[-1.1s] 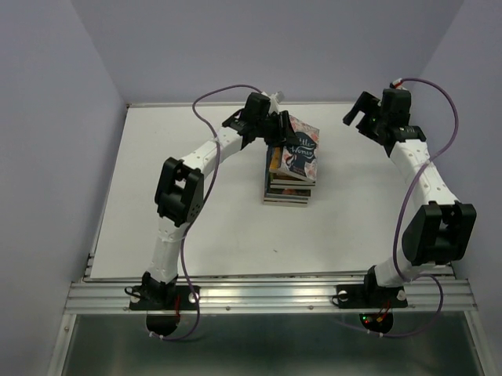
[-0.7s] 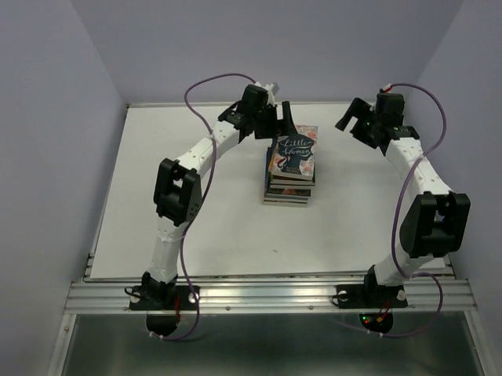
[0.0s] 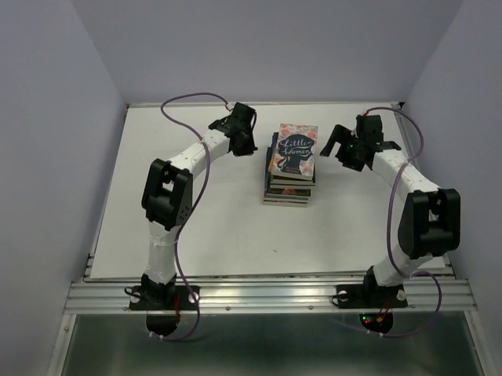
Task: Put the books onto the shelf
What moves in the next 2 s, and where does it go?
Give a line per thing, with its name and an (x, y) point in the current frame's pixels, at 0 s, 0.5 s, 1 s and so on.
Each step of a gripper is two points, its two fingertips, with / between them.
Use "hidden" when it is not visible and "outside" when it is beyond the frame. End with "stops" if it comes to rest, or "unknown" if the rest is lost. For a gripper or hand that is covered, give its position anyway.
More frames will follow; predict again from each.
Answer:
robot's left gripper: (251, 154)/(251, 154) (272, 164)/(272, 164) (270, 166)/(270, 166) (186, 130)/(210, 117) (154, 147)/(177, 130)
robot's right gripper: (321, 153)/(342, 164) (314, 156)/(335, 165) (315, 155)/(337, 165) (359, 133)/(384, 147) (377, 132)/(403, 147)

